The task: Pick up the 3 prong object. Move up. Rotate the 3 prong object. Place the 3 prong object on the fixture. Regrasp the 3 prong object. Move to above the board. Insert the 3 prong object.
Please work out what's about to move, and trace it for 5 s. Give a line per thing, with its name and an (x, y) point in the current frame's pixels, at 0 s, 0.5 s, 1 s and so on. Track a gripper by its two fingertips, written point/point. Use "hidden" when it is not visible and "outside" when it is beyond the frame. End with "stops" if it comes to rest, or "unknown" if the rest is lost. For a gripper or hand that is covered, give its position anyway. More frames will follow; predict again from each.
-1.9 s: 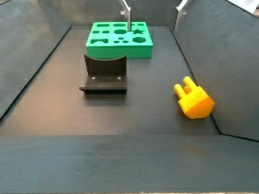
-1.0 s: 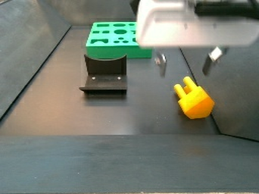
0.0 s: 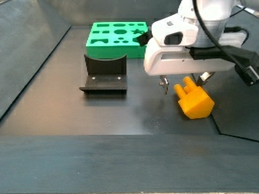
yellow three-prong object: (194, 100) (194, 100) (192, 100) (193, 99) (194, 95) (197, 78) (180, 62) (173, 63) (165, 61) (158, 60) (155, 56)
gripper: (166, 92)/(195, 90) (166, 97)/(194, 94) (173, 96)/(186, 94) (175, 95)/(188, 93) (175, 91)/(188, 89) (174, 76)/(189, 74) (160, 60)/(176, 60) (161, 60)/(177, 62) (162, 59)/(177, 63) (164, 58)/(175, 64) (166, 58)/(173, 65)

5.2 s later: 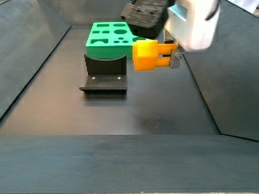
yellow three-prong object: (154, 55) (153, 52) (153, 49) (157, 48) (162, 47) (167, 46) (167, 53) (165, 63) (163, 73) (162, 77) (162, 77)
gripper: (167, 57)/(172, 65) (169, 57)/(169, 65) (172, 58)/(167, 65) (174, 59)/(164, 64) (176, 60)/(162, 62) (177, 61)/(161, 61) (176, 68)/(161, 69) (172, 82)/(159, 82) (170, 90)/(157, 91) (178, 89)/(149, 90) (181, 76)/(150, 76)

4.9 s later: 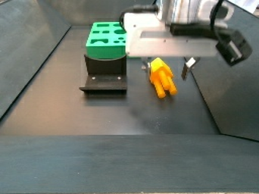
gripper: (181, 79)/(150, 79) (184, 65)/(151, 67) (181, 64)/(154, 73) (176, 62)/(159, 76) (171, 61)/(165, 78) (166, 60)/(171, 79) (161, 61)/(177, 78) (156, 62)/(182, 76) (153, 64)/(184, 74) (152, 67)/(185, 71) (151, 69)/(184, 69)

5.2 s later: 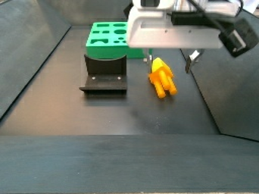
yellow three-prong object: (162, 77) (163, 77) (163, 77) (164, 72) (166, 62) (168, 50) (169, 36) (168, 23) (152, 23) (139, 24) (127, 20)
gripper: (152, 72)/(184, 72) (150, 83)/(181, 83) (149, 91)/(179, 91) (157, 90)/(170, 90) (159, 77)/(173, 78) (161, 64)/(176, 64) (164, 46)/(181, 47) (164, 32)/(181, 32) (146, 32)/(162, 32) (133, 33)/(148, 33) (121, 32)/(136, 33)

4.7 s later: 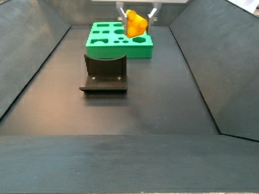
yellow three-prong object: (135, 24) (122, 18) (108, 14) (104, 26) (106, 44) (108, 58) (109, 64) stops
gripper: (128, 33)/(144, 34) (114, 29)/(131, 29) (101, 26)/(118, 26) (95, 34)/(111, 34) (99, 62)/(112, 61) (98, 78)/(111, 78) (90, 81)/(119, 80) (86, 65)/(117, 65) (83, 45)/(116, 44) (84, 10)/(118, 8) (85, 8)/(119, 5)

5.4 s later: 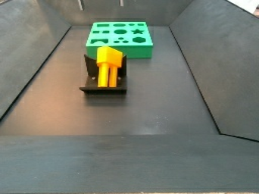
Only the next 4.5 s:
yellow three-prong object: (109, 65) (109, 65) (109, 65) (109, 65) (109, 65) (109, 65) (109, 65) (108, 65) (107, 64) (114, 49)
gripper: (85, 9)/(119, 6) (85, 8)/(120, 6) (85, 6)/(122, 5) (87, 5)/(124, 3) (85, 6)/(122, 4) (90, 30)/(123, 28) (92, 51)/(123, 49) (93, 63)/(122, 61) (98, 62)/(116, 61) (108, 47)/(122, 47)

